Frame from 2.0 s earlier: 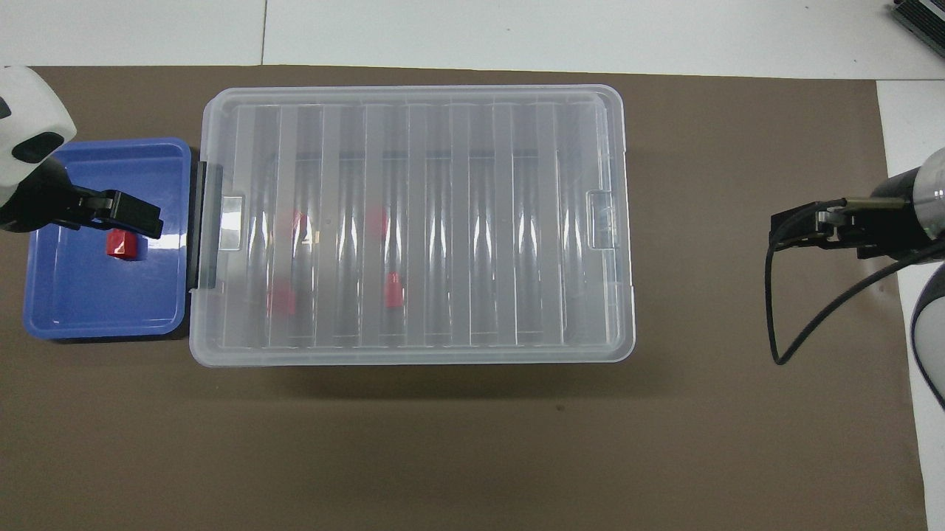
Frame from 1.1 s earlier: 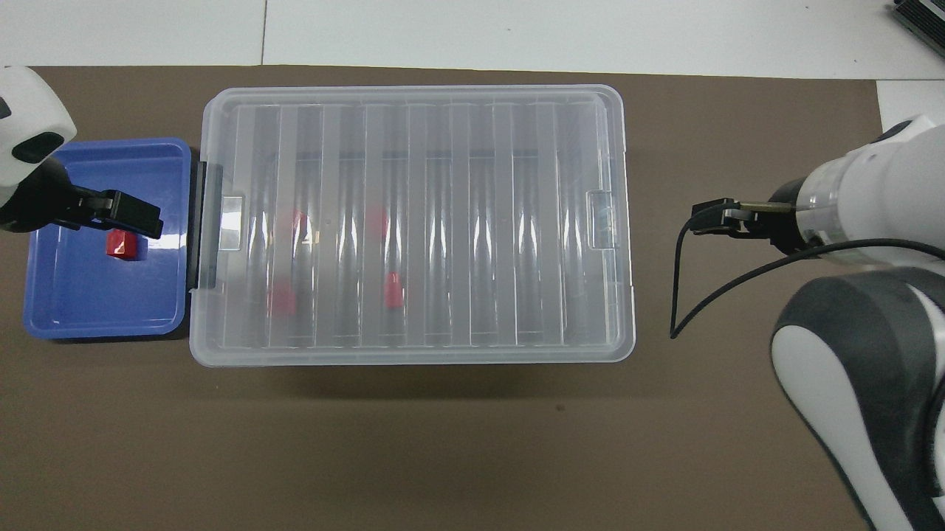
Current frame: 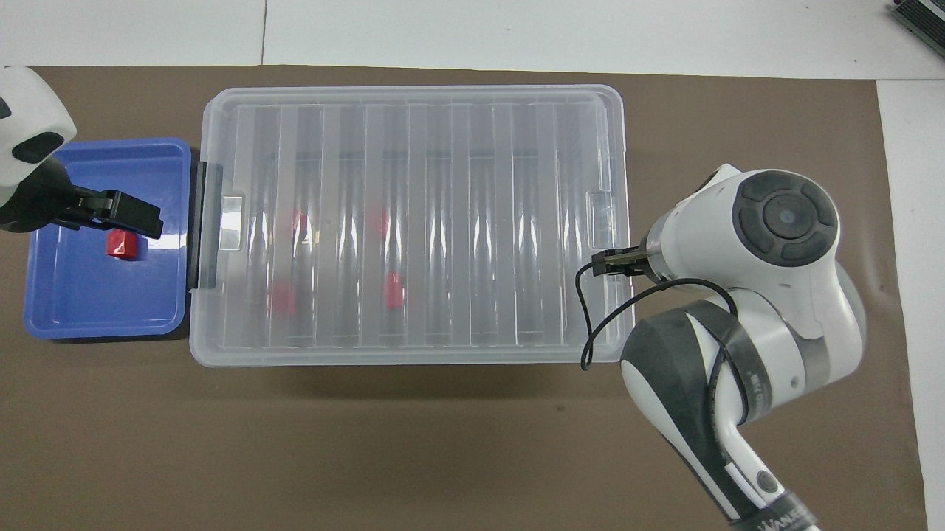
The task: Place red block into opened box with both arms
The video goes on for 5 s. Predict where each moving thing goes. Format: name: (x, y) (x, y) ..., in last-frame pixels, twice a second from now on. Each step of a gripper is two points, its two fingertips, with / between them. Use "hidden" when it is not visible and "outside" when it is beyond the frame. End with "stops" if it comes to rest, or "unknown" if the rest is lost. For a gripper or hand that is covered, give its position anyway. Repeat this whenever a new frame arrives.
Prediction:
clear plastic lid: (415, 224) (444, 223) (474, 222) (508, 221) (555, 223) (579, 223) stops
robot's left gripper: (153, 227)/(76, 220) (153, 227)/(76, 220) (153, 227)/(76, 220) (153, 227)/(76, 220) (153, 227)/(76, 220) (153, 227)/(76, 220) (144, 229)/(66, 222) (21, 208)/outside (127, 232)/(67, 228) (148, 253)/(94, 250) (133, 253)/(112, 252)
robot's right gripper: (675, 262)/(612, 267) (699, 254)/(639, 272) (733, 239)/(674, 261) (769, 236)/(710, 259) (815, 242)/(755, 263) (842, 238)/(782, 262) (850, 227)/(788, 253) (852, 233)/(782, 249) (849, 233)/(778, 243) (844, 242)/(773, 243) (885, 257)/(805, 250)

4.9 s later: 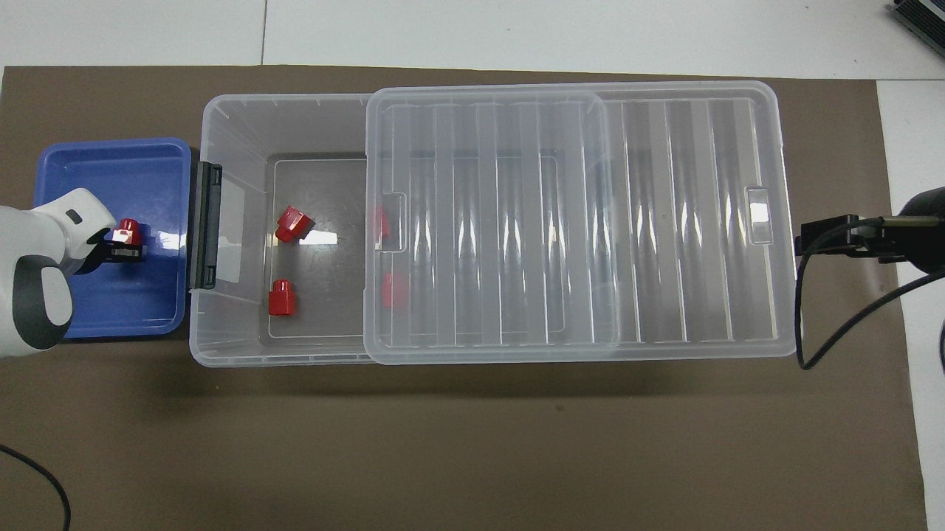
clear plastic lid: (579, 223) (579, 223) (579, 223) (579, 223) (579, 223) (579, 223) (579, 223) (579, 223) (579, 223) (579, 223) (535, 223)
red block: (127, 236) (71, 219) (225, 226) (302, 240) hidden hidden hidden hidden (326, 251) stops
robot's left gripper: (135, 252)/(114, 251) (77, 240)/(53, 242) (243, 215)/(219, 227) (324, 256)/(304, 264) (334, 261)/(315, 269) (340, 262)/(321, 268) (342, 260)/(315, 269) (327, 243)/(272, 262) (223, 225)/(147, 239) (96, 243)/(12, 246) (102, 245)/(18, 246)
robot's right gripper: (879, 252)/(801, 246) (901, 258)/(817, 251) (893, 235)/(809, 230) (886, 243)/(803, 235) (880, 243)/(797, 236) (872, 241)/(794, 233) (833, 230)/(804, 227) (844, 220)/(844, 219) (858, 225)/(857, 225) (812, 212)/(811, 212) (749, 209)/(749, 209)

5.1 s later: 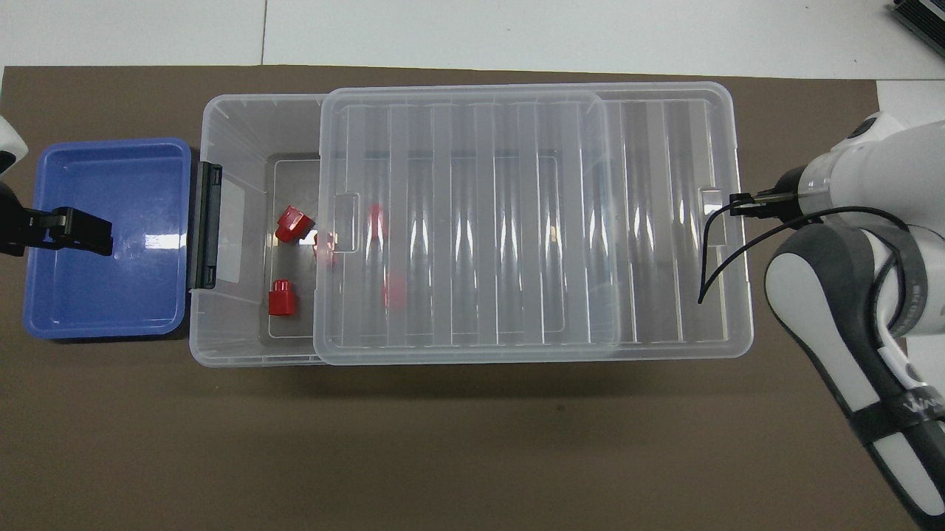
clear plastic lid: (530, 223) (474, 224) (440, 226) (428, 226) (424, 226) (416, 226) stops
robot's left gripper: (102, 245)/(18, 246) (102, 243)/(20, 245) (100, 234)/(17, 235) (90, 230)/(4, 232) (85, 213)/outside (115, 218)/(35, 219) (120, 230)/(44, 232) (112, 229)/(34, 231) (90, 226)/(6, 228) stops
robot's right gripper: (743, 209)/(743, 209) (688, 220)/(688, 220) (656, 230)/(655, 230) (646, 232)/(646, 232) (642, 233)/(642, 233) (637, 234)/(636, 234) (641, 229)/(640, 229) (702, 233)/(694, 233) (809, 230)/(738, 225) (844, 237)/(762, 231) (840, 260)/(759, 252)

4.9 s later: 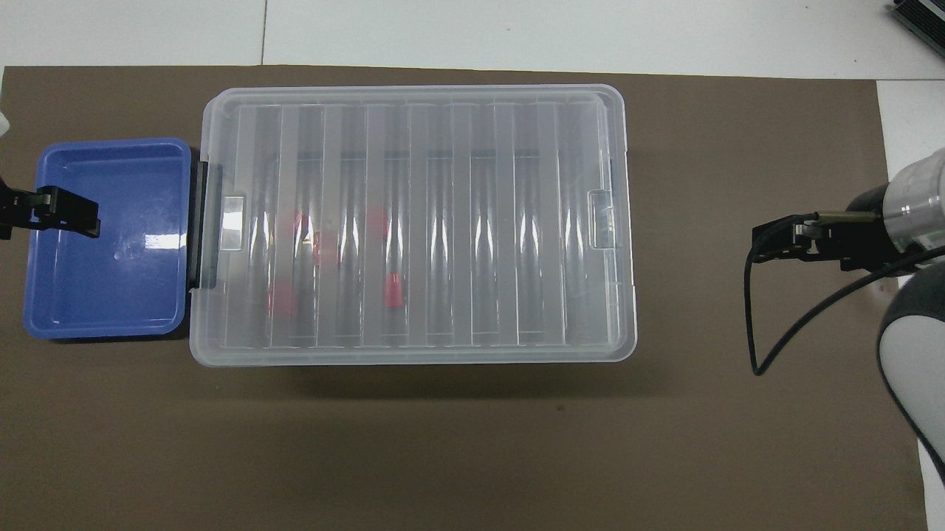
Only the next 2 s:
robot's right gripper: (842, 260)/(760, 253) (842, 257)/(761, 249) (857, 251)/(775, 241) (860, 250)/(777, 240) (865, 259)/(782, 249)

